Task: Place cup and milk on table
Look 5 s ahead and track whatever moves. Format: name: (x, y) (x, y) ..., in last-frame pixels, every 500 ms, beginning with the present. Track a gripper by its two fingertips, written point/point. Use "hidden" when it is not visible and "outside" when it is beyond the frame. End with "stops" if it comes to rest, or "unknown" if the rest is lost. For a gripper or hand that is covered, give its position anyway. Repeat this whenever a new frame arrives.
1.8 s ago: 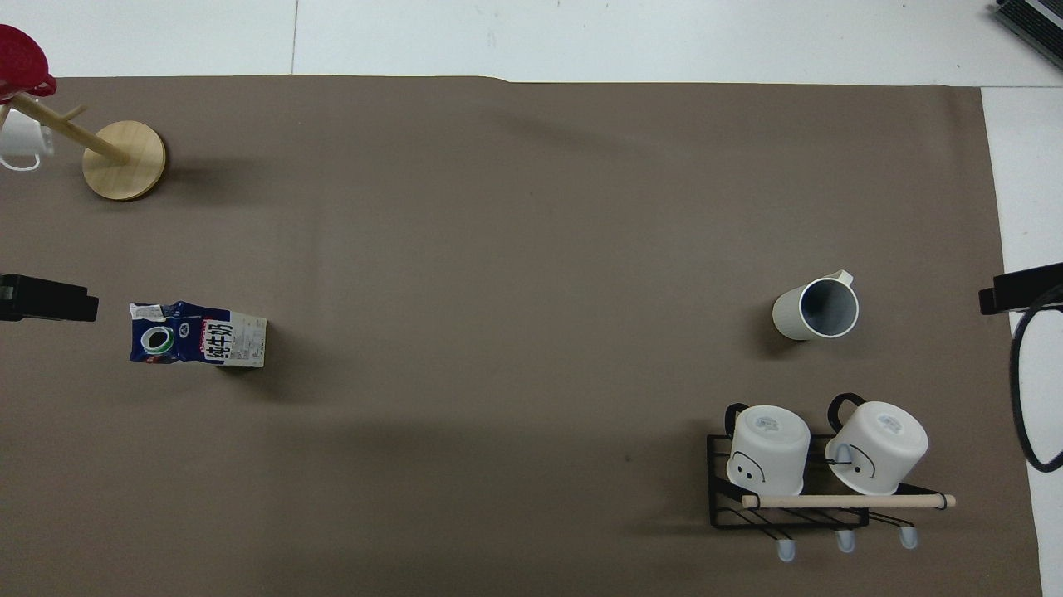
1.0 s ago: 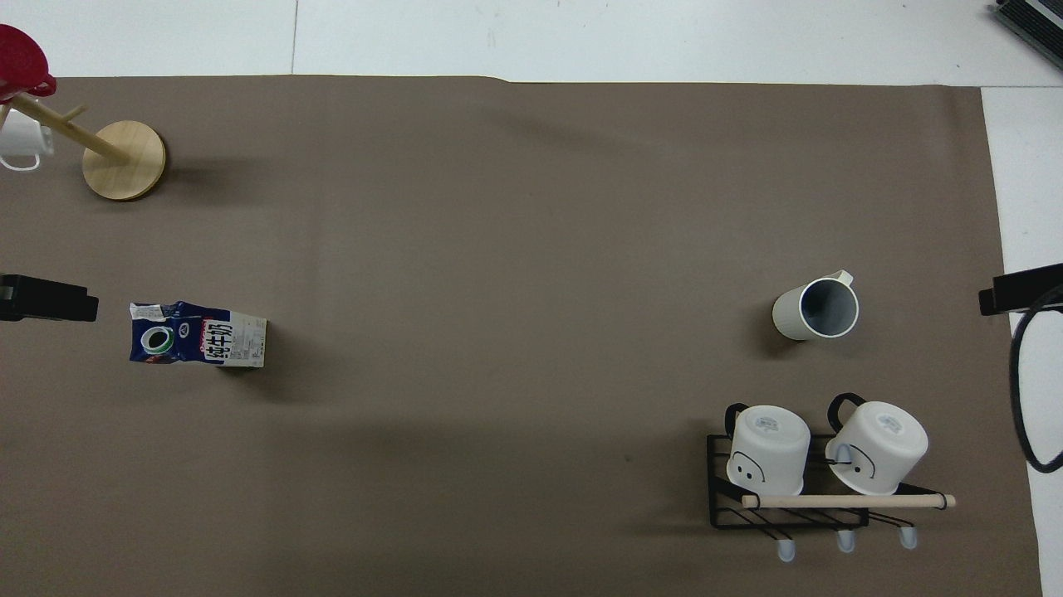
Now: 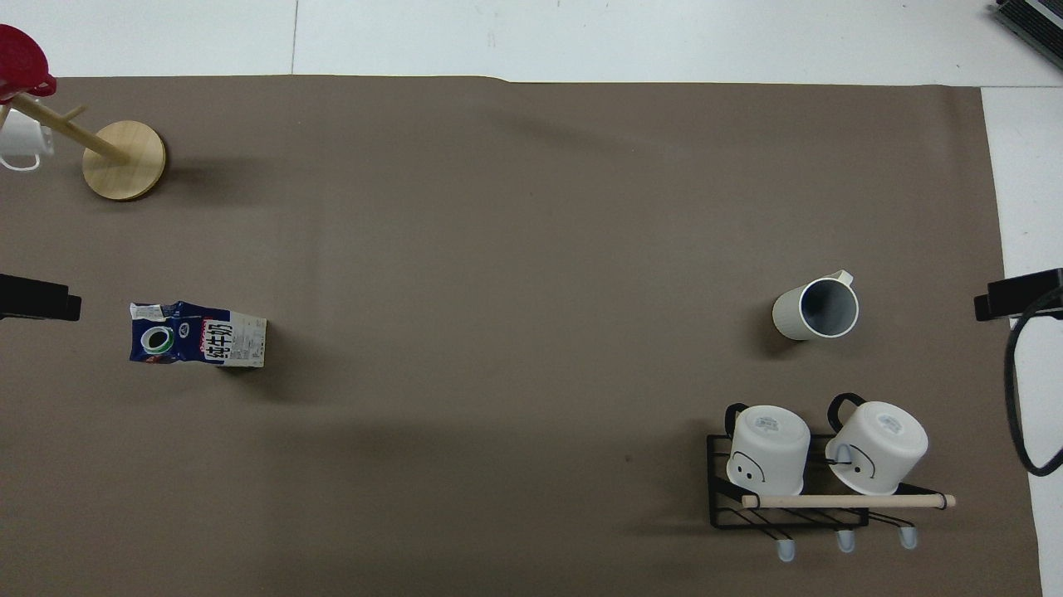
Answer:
white cup with grey interior: (816, 308) (816, 308) (816, 308) (816, 308) (816, 308) (816, 308) (816, 308) (811, 301) (788, 286) (731, 282) hidden
robot's left gripper: (65, 307)/outside (61, 307)/outside (62, 314)/outside (63, 316)/outside (77, 316)/outside (93, 319)/outside (137, 306)/(50, 303) (170, 313)/(90, 309) (189, 329)/(113, 324) (198, 334)/(126, 329) (181, 335)/(139, 330)
robot's right gripper: outside/(985, 308) outside/(981, 308) outside/(977, 309) (1004, 286)/(917, 287) (870, 281)/(801, 288) (826, 292)/(764, 300) (815, 300)/(756, 309) (789, 306)/(774, 308) (773, 287)/(770, 287) (710, 277)/(707, 276) (627, 281)/(624, 280)

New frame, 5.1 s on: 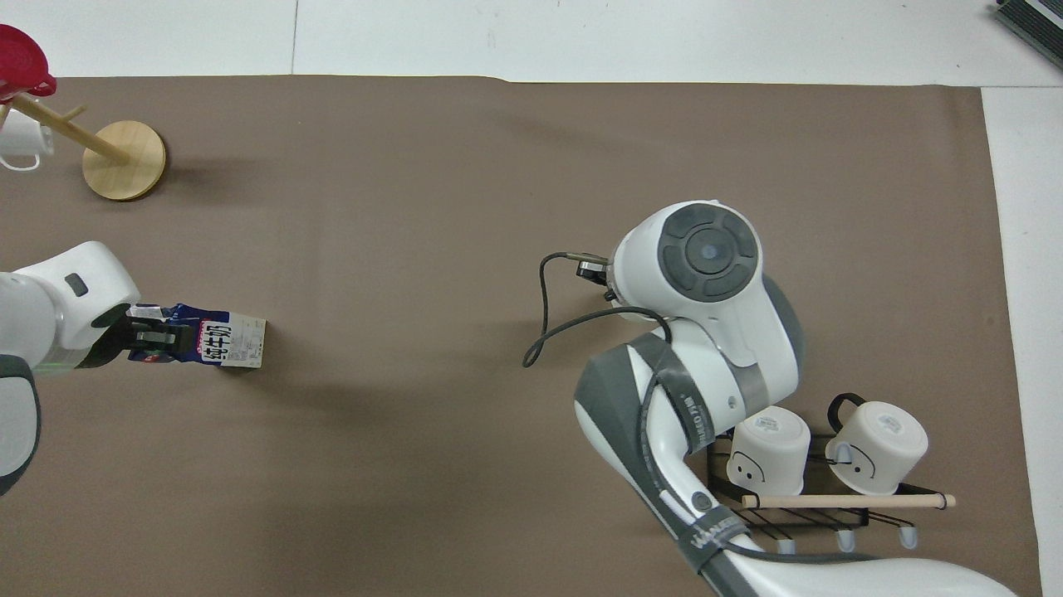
blue and white milk carton: (196, 335) (190, 328) (183, 323) (190, 320) (214, 320) (228, 321) (273, 318) (340, 317) (405, 315) (441, 321) (457, 330)
robot's left gripper: (181, 335)/(139, 330) (174, 329)/(140, 325) (156, 317)/(121, 314) (166, 315)/(130, 315) (198, 316)/(162, 317) (209, 317)/(174, 318) (249, 315)/(213, 317) (325, 311)/(290, 314) (403, 303)/(370, 306) (441, 310)/(409, 315) (457, 320)/(426, 326)
robot's right gripper: (617, 284)/(614, 283) (544, 318)/(541, 317) (527, 310)/(524, 309) (523, 309)/(520, 308) (525, 310)/(521, 309) (528, 317)/(504, 310) (565, 310)/(503, 292) (667, 288)/(594, 275) (796, 289)/(714, 282) (914, 318)/(832, 314) (1015, 331)/(933, 326)

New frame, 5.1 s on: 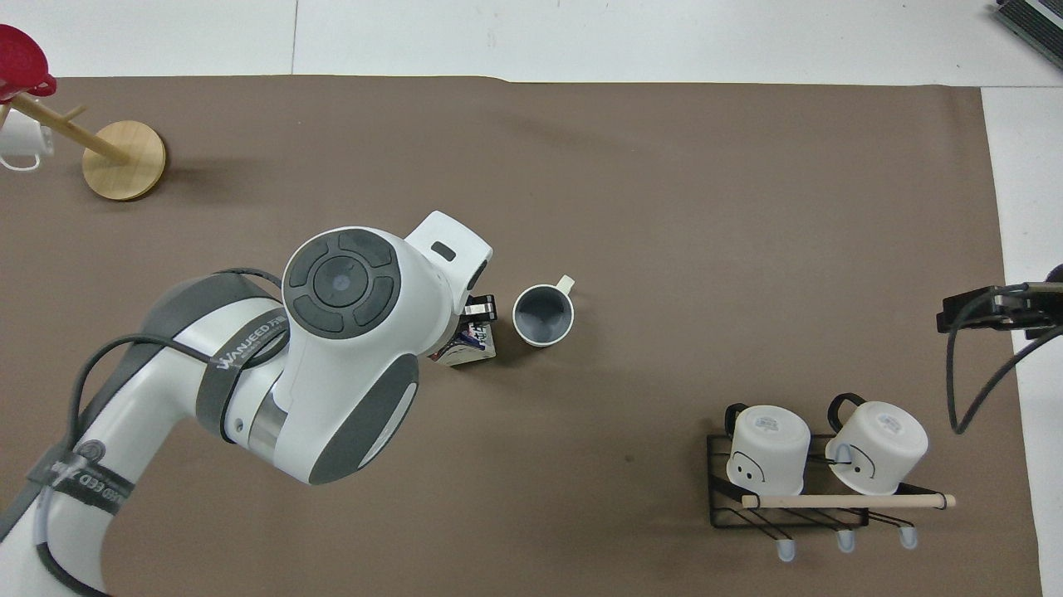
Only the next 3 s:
robot's left gripper: (457, 321)/(426, 327) (461, 320)/(421, 327) (474, 329)/(400, 341) (333, 313)/(245, 318) (150, 312)/(51, 313) (82, 313)/outside (83, 295)/outside
robot's right gripper: (1028, 327)/(945, 321) outside/(1005, 288) outside/(1040, 297) outside/(992, 302) outside/(998, 307) outside/(999, 308) outside/(997, 315)

